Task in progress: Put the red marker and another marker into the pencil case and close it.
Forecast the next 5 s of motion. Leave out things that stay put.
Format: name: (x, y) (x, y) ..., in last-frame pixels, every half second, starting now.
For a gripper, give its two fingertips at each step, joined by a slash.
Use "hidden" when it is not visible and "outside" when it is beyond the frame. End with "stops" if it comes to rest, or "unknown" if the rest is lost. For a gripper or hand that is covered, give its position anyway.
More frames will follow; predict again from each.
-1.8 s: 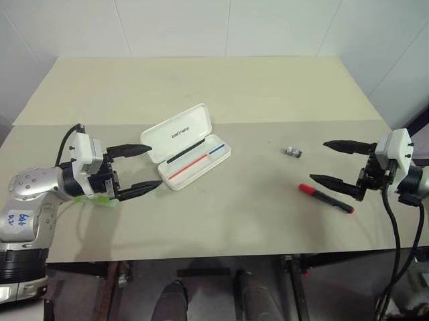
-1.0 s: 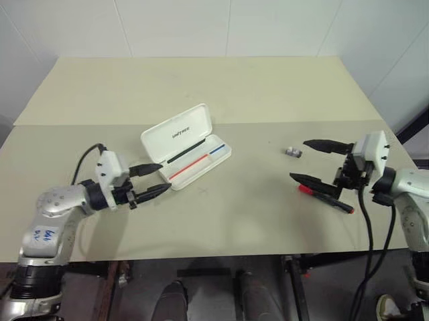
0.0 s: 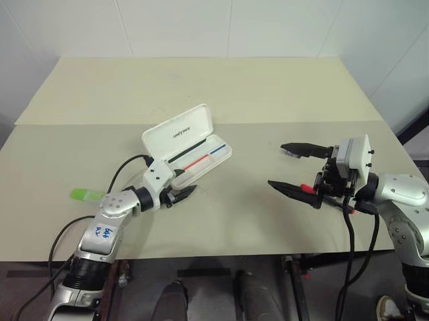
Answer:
white pencil case: (186, 147) (178, 141) (183, 142) (198, 165) (210, 175) (215, 174) (215, 175) (213, 176) (210, 177) stops
red-capped black marker: (326, 199) (326, 199) (326, 199) (326, 199) (329, 201) (331, 202) (331, 202) (329, 200) (326, 198) (325, 198) (285, 185)
green highlighter: (94, 198) (94, 198) (94, 198) hidden (103, 195) (103, 195) hidden hidden (92, 198) stops
left gripper: (185, 171)/(197, 185) (181, 177)/(187, 184) (179, 183)/(183, 188) (178, 202)/(179, 207) (182, 209)/(183, 215) (187, 201)/(186, 215) (188, 190)/(184, 221) (177, 174)/(174, 213) (169, 165)/(167, 205) (168, 160)/(167, 202) (152, 167)/(152, 206)
right gripper: (280, 146)/(267, 181) (279, 143)/(265, 178) (278, 142)/(263, 177) (278, 146)/(265, 182) (280, 148)/(267, 183) (282, 149)/(268, 183) (284, 154)/(270, 187) (312, 173)/(300, 201) (338, 188)/(326, 211) (339, 199)/(334, 207) (301, 185)/(297, 194)

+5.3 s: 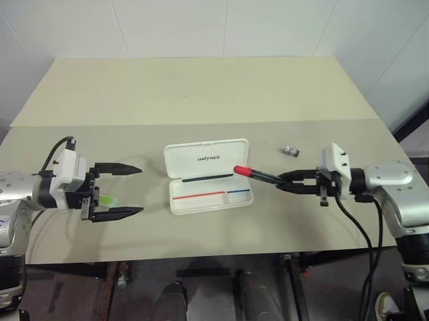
red-capped black marker: (261, 177) (227, 176) (206, 182) (202, 188) (203, 188) (204, 188) (206, 188) (206, 188) (206, 188) (211, 189) (212, 189)
left gripper: (142, 171)/(143, 209) (136, 171)/(140, 208) (135, 168)/(141, 205) (135, 168)/(142, 203) (135, 168)/(143, 202) (114, 157)/(138, 178) (83, 174)/(117, 169) (74, 192)/(102, 177) (77, 201)/(100, 187) (86, 197)/(109, 173) (88, 199)/(107, 178)
right gripper: (278, 176)/(276, 186) (243, 173)/(242, 184) (220, 177)/(220, 187) (216, 171)/(217, 189) (216, 155)/(219, 188) (237, 142)/(235, 178) (241, 142)/(240, 178) (244, 136)/(247, 174) (243, 139)/(249, 177) (252, 147)/(259, 185) (253, 148)/(260, 187)

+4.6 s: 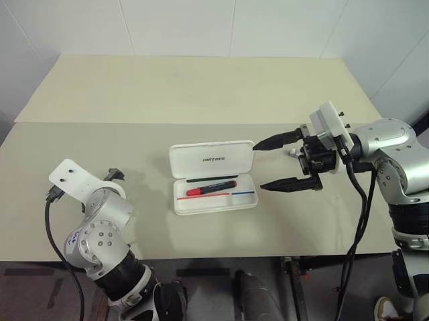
green highlighter: hidden hidden hidden hidden (105, 170) (133, 152) (189, 133) (203, 162) (201, 199) (205, 202) (204, 201)
left gripper: (87, 197)/(111, 171) (89, 199)/(106, 180) (91, 193)/(105, 178) (93, 180)/(105, 169) (95, 168)/(105, 161) (127, 146)/(137, 147) (186, 122)/(194, 136) (206, 152)/(209, 168) (206, 190)/(206, 204) (211, 194)/(210, 208) (210, 192)/(209, 206)
right gripper: (252, 148)/(259, 187) (253, 148)/(260, 187) (253, 148)/(259, 187) (251, 147)/(258, 186) (250, 145)/(257, 185) (263, 140)/(266, 179) (285, 132)/(283, 169) (293, 136)/(288, 174) (294, 142)/(285, 179) (292, 143)/(282, 181) (292, 142)/(282, 179)

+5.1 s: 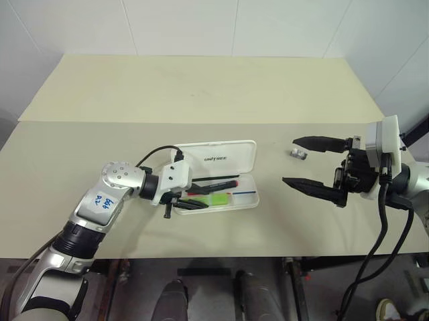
white pencil case: (216, 177) (216, 177) (216, 177) (213, 177) (211, 178) (208, 178) (204, 178) stops
red-capped black marker: (213, 189) (213, 189) (213, 189) (212, 188) (210, 188) (207, 189) (204, 189) stops
small grey-white eraser: (299, 154) (299, 154) (299, 154) (297, 154) (295, 153) (292, 152) (288, 150) (288, 150) (286, 152) (277, 160) (258, 178)
left gripper: (210, 192)/(208, 206) (214, 191)/(213, 212) (217, 180)/(218, 208) (204, 155)/(208, 189) (191, 134)/(199, 171) (188, 124)/(199, 161) (189, 120)/(199, 157) (190, 118)/(200, 156) (190, 115)/(201, 155) (188, 120)/(199, 160) (180, 144)/(187, 183)
right gripper: (292, 142)/(282, 179) (292, 140)/(281, 177) (293, 141)/(280, 175) (292, 144)/(279, 171) (294, 145)/(282, 166) (296, 144)/(283, 163) (295, 144)/(281, 161) (294, 145)/(280, 158) (291, 151)/(282, 159) (282, 159)/(279, 165) (263, 176)/(261, 183)

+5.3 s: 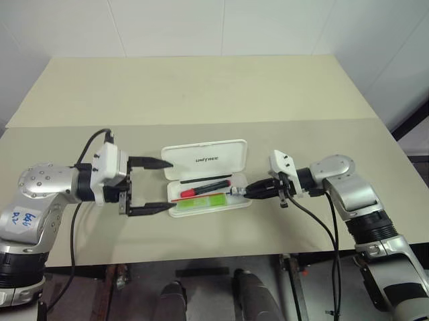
white pencil case: (206, 178) (206, 178) (205, 178) (206, 178) (206, 178) (206, 178) (209, 177) (210, 177) (211, 181) (213, 192) (214, 194)
small grey-white eraser: (239, 191) (238, 196) (237, 198) (238, 200) (239, 200) (239, 200) (241, 200) (241, 200) (241, 200) (241, 200) hidden
left gripper: (174, 165)/(177, 205) (175, 172)/(178, 211) (177, 172)/(179, 210) (177, 169)/(179, 207) (170, 170)/(173, 198) (158, 161)/(161, 173) (152, 146)/(154, 149) (159, 149)/(160, 152) (171, 154)/(173, 157) (187, 173)/(188, 177) (194, 193)/(194, 195)
right gripper: (245, 189)/(243, 196) (242, 188)/(243, 201) (240, 184)/(243, 205) (241, 172)/(244, 202) (260, 156)/(260, 191) (276, 156)/(274, 192) (275, 158)/(274, 194) (274, 157)/(272, 193) (273, 156)/(270, 192) (271, 155)/(267, 191) (269, 155)/(264, 191)

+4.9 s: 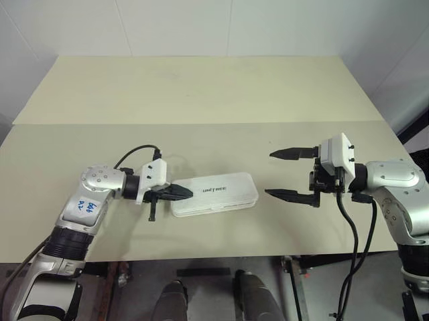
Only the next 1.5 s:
left gripper: (192, 193)/(193, 195) (198, 193)/(198, 196) (196, 187)/(196, 190) (178, 156)/(178, 159)

